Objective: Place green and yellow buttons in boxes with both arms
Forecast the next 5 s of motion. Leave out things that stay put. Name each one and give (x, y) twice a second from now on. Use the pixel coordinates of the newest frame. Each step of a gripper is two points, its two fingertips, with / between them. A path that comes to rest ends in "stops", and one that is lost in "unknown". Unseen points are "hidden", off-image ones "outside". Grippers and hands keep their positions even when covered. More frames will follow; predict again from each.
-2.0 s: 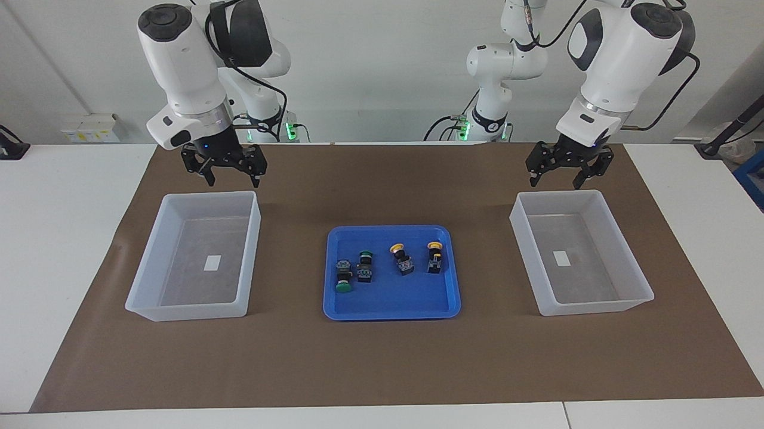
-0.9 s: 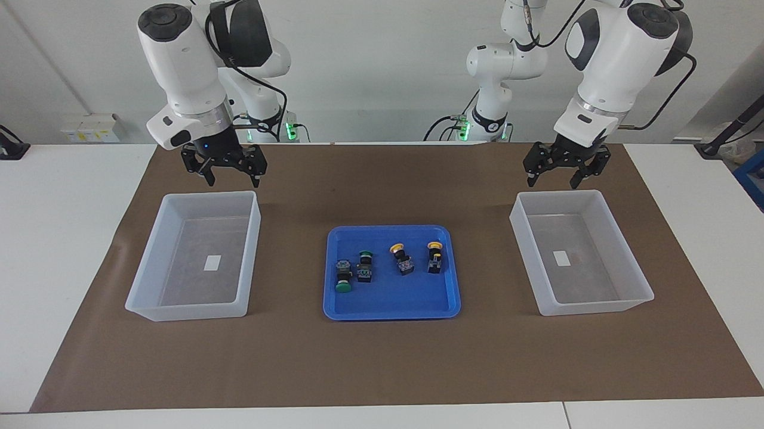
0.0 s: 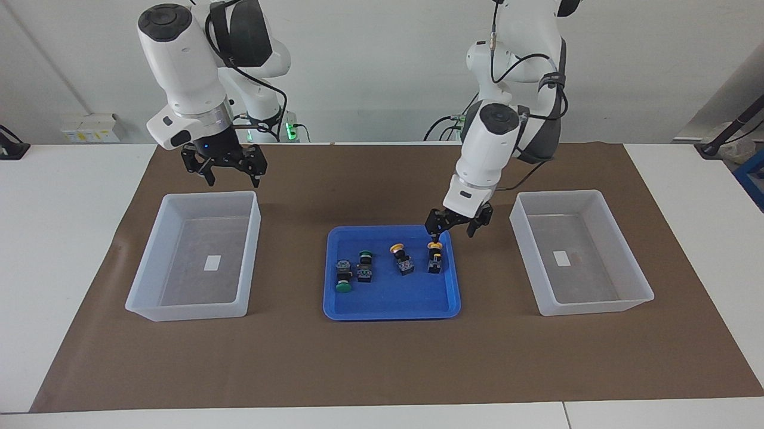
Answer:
yellow push button: (434, 257) (434, 257) (434, 257) (434, 257) (436, 258) (470, 262) (535, 258) (574, 257) (586, 261) (584, 264) (575, 268)
robot's left gripper: (436, 241)/(467, 236) (414, 260)/(444, 253) (417, 267)/(446, 261) (422, 268)/(442, 265) (427, 269)/(438, 267) (457, 271)/(468, 267) (544, 261)/(557, 259) (573, 261)/(585, 259) (577, 263)/(589, 262) (575, 269)/(587, 267) (566, 274)/(577, 273)
robot's right gripper: (214, 183)/(255, 185) (214, 183)/(255, 185) (205, 184)/(246, 186) (231, 210)/(272, 209) (282, 244)/(320, 239) (320, 263)/(345, 259) (327, 271)/(352, 267) (332, 272)/(355, 269) (335, 271)/(357, 268) stops

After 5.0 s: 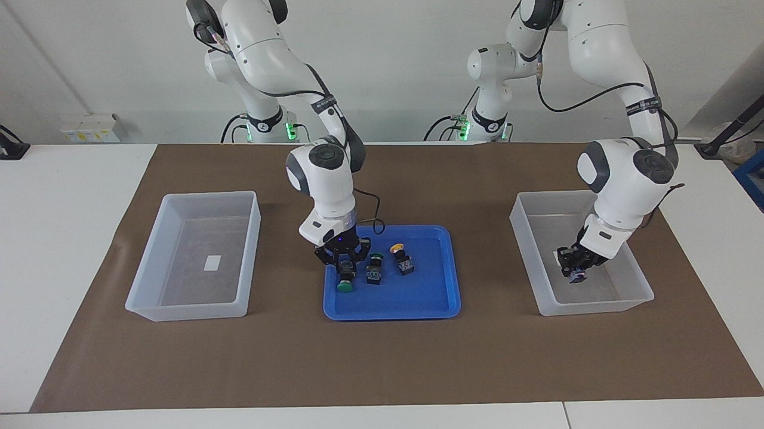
green push button: (346, 276) (340, 273) (264, 254) (229, 250) (202, 248) stops
yellow push button: (575, 268) (566, 272) (562, 272) stops
robot's left gripper: (566, 274)/(577, 273) (558, 278)/(569, 277) (555, 278)/(566, 277) (557, 274)/(580, 272) (529, 254)/(553, 253) (468, 249)/(491, 246) (414, 258)/(434, 254) (398, 272)/(416, 267) (399, 271)/(415, 268) (400, 269)/(414, 266) (427, 270)/(440, 265)
robot's right gripper: (339, 272)/(353, 270) (332, 267)/(347, 266) (257, 244)/(273, 245) (204, 238)/(220, 239) (199, 241)/(213, 241) (184, 237)/(217, 240) (175, 229)/(214, 230) (200, 231)/(240, 230) (266, 240)/(306, 236) (316, 253)/(353, 251) (348, 265)/(381, 264)

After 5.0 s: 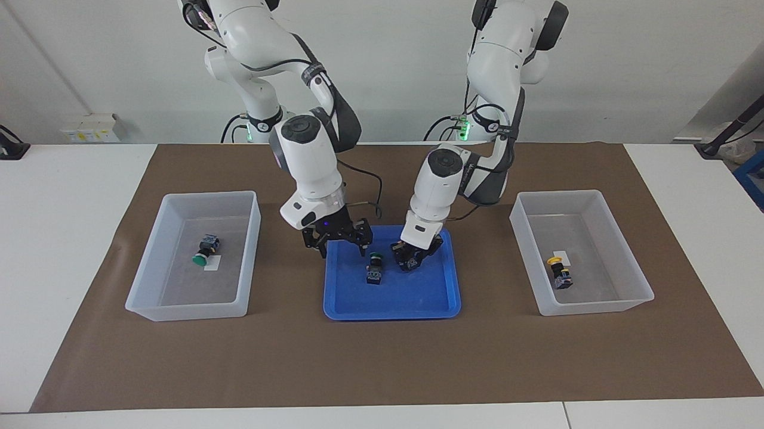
green push button: (374, 268) (374, 268) (368, 270) (307, 258) (235, 240) (203, 241) (215, 248) (218, 251) stops
yellow push button: (405, 256) (504, 256) (576, 245) (592, 252) (593, 259) (587, 265) stops
robot's left gripper: (427, 270)/(440, 265) (509, 271)/(523, 267) (576, 259)/(591, 259) (587, 264)/(602, 265) (588, 269)/(603, 270) (587, 260)/(613, 262) (578, 215)/(605, 215) (585, 174)/(615, 172) (576, 172)/(607, 170) (574, 171)/(606, 169) (569, 168)/(600, 168)
robot's right gripper: (348, 265)/(381, 264) (356, 271)/(386, 270) (361, 275)/(375, 275) (304, 259)/(319, 261) (228, 240)/(245, 241) (195, 242)/(211, 240) (208, 255)/(222, 252) (213, 256)/(227, 252) (195, 254)/(229, 248) (170, 242)/(210, 239) (153, 215)/(197, 216)

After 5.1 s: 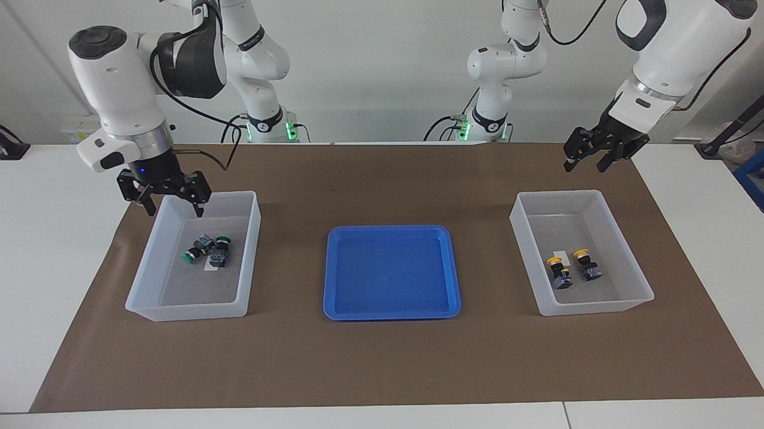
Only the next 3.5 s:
robot's left gripper: (570, 168)/(600, 168) (568, 167)/(603, 167) (567, 167)/(605, 166) (567, 166)/(606, 166) (568, 167)/(607, 166) (569, 166)/(608, 166) (565, 170)/(605, 171) (545, 166)/(586, 170)
robot's right gripper: (154, 213)/(198, 214) (147, 201)/(193, 202) (154, 195)/(200, 196) (159, 177)/(204, 179) (163, 171)/(206, 172) (167, 170)/(211, 171) stops

